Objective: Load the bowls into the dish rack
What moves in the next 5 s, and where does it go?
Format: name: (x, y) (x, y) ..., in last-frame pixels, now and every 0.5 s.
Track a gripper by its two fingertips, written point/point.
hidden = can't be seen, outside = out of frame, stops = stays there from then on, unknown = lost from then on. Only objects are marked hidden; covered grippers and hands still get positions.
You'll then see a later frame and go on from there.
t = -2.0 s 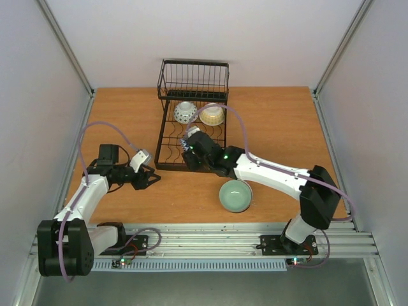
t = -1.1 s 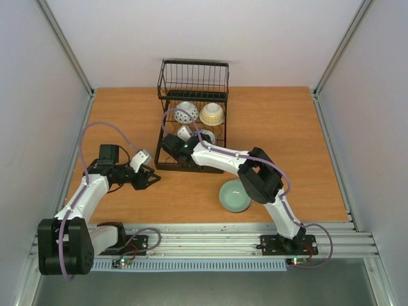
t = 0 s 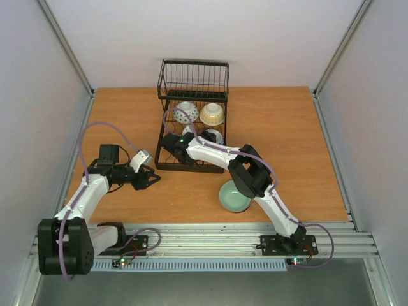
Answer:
robot's left gripper: (155, 170)/(160, 177) (155, 170)/(160, 177) (155, 170)/(160, 177) (155, 169)/(160, 177) (155, 170)/(160, 177) (155, 170)/(160, 177) (179, 170)/(183, 178) (207, 168)/(211, 178) (217, 172)/(221, 182) (220, 178)/(223, 188) (222, 173)/(225, 183)
robot's right gripper: (203, 146)/(208, 132) (200, 150)/(208, 132) (190, 147)/(203, 128) (190, 149)/(206, 130) (216, 162)/(227, 152) (242, 183)/(248, 178) (248, 183)/(255, 180) stops

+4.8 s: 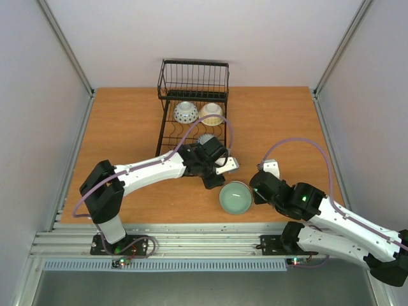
pale green bowl: (235, 198) (235, 198) (235, 198) (233, 201) (231, 205) (225, 192) (206, 168) (205, 169) stops
robot's left gripper: (221, 175)/(225, 185) (222, 174)/(225, 184) (224, 180)/(227, 189) (227, 188)/(228, 190) (227, 189)/(228, 191) (222, 178)/(222, 179) (198, 155)/(199, 156) (198, 159)/(198, 159) (199, 162)/(199, 163) (199, 163)/(199, 163) (197, 159)/(197, 160)
robot's right gripper: (249, 182)/(257, 178) (249, 182)/(257, 178) (249, 182)/(257, 178) (249, 182)/(257, 178) (249, 182)/(256, 178) (250, 181)/(260, 176) (228, 182)/(246, 168) (209, 185)/(224, 165) (210, 185)/(223, 164) (207, 189)/(218, 168) (203, 185)/(211, 170)

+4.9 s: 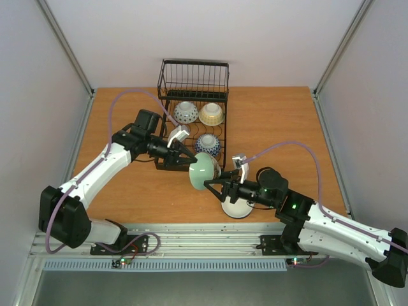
pale green bowl: (204, 171) (207, 172) (194, 153) (185, 140) (177, 131) (181, 132) (182, 128) stops
robot's left gripper: (198, 159)/(198, 160) (196, 154)/(197, 160) (170, 134)/(177, 142) (151, 127)/(161, 133) (143, 127)/(153, 132) (141, 128)/(151, 132) (127, 124)/(138, 127) (128, 124)/(139, 127) (128, 124)/(139, 126) (138, 125)/(147, 128) (157, 132)/(164, 137)
robot's right gripper: (203, 185)/(211, 170) (203, 185)/(213, 170) (189, 165)/(202, 148) (170, 153)/(179, 135) (168, 141)/(173, 123) (179, 143)/(182, 126) (178, 137)/(181, 121) (179, 139)/(183, 118) (181, 144)/(186, 123) (194, 142)/(209, 125) (235, 170)/(244, 165)

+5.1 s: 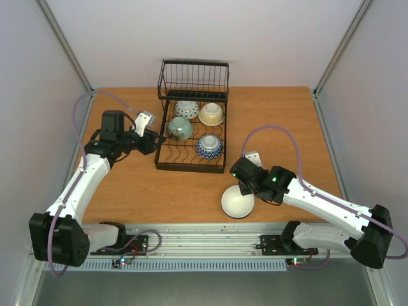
plain white bowl: (238, 201) (238, 201) (237, 199) (223, 184) (189, 169) (181, 157) (178, 157) (182, 159) (180, 159) (179, 159) (183, 154)
robot's left gripper: (159, 133)/(166, 138) (160, 135)/(167, 140) (160, 135)/(167, 140) (168, 139)/(174, 145) (172, 144)/(178, 151) (173, 145)/(178, 152) (172, 147)/(172, 147) (177, 150)/(177, 150) (175, 150)/(176, 150) (175, 149)/(175, 149) (175, 146)/(175, 147)
robot's right gripper: (238, 177)/(246, 172) (241, 194)/(247, 190) (248, 194)/(249, 194) (233, 176)/(233, 176) (196, 154)/(197, 154) (189, 143)/(189, 142) (182, 140)/(184, 138) (189, 153)/(205, 139) (182, 169)/(193, 156) (181, 169)/(187, 160) (181, 165)/(189, 154)

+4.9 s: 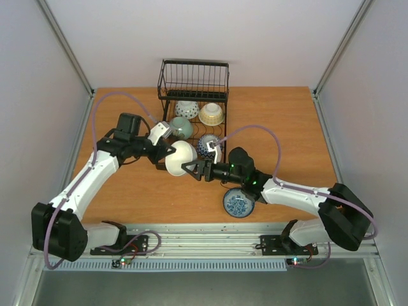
plain white bowl: (180, 158) (191, 144) hidden hidden (180, 140) hidden hidden (176, 149) stops
robot's left gripper: (175, 148)/(175, 148) (161, 134)/(172, 144) (135, 124)/(151, 130) (134, 124)/(150, 130) (132, 124)/(149, 130) (132, 124)/(149, 130) (132, 123)/(150, 129) (134, 123)/(150, 130) (137, 125)/(153, 132) (141, 127)/(156, 135) (142, 128)/(157, 135)
robot's right gripper: (181, 168)/(188, 158) (182, 151)/(195, 137) (180, 146)/(188, 130) (176, 151)/(179, 134) (178, 148)/(178, 132) (178, 150)/(178, 131) (173, 156)/(174, 134) (170, 151)/(177, 127) (206, 166)/(222, 151) (235, 193)/(250, 187) (241, 199)/(250, 197)

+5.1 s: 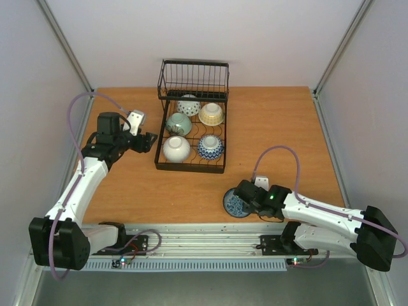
blue floral bowl: (238, 202) (237, 198) (210, 175) (189, 165) (180, 164) (181, 167) (182, 170) (184, 170) (192, 168) hidden hidden
robot's left gripper: (142, 128)/(157, 135) (146, 130)/(160, 137) (174, 151)/(181, 161) (176, 154)/(182, 165) (176, 158)/(177, 158) (179, 159)/(179, 160) (181, 161)/(181, 162) (181, 161)/(182, 162) (175, 152)/(181, 163) (160, 137)/(172, 147) (157, 136)/(170, 145)
robot's right gripper: (242, 200)/(249, 198) (243, 194)/(244, 194) (217, 168)/(218, 168) (195, 154)/(196, 154) (186, 152)/(187, 152) (181, 169)/(199, 151) (180, 183)/(193, 165) (182, 179)/(189, 168) (186, 169)/(198, 156) (192, 155)/(201, 140) (201, 157)/(208, 142)

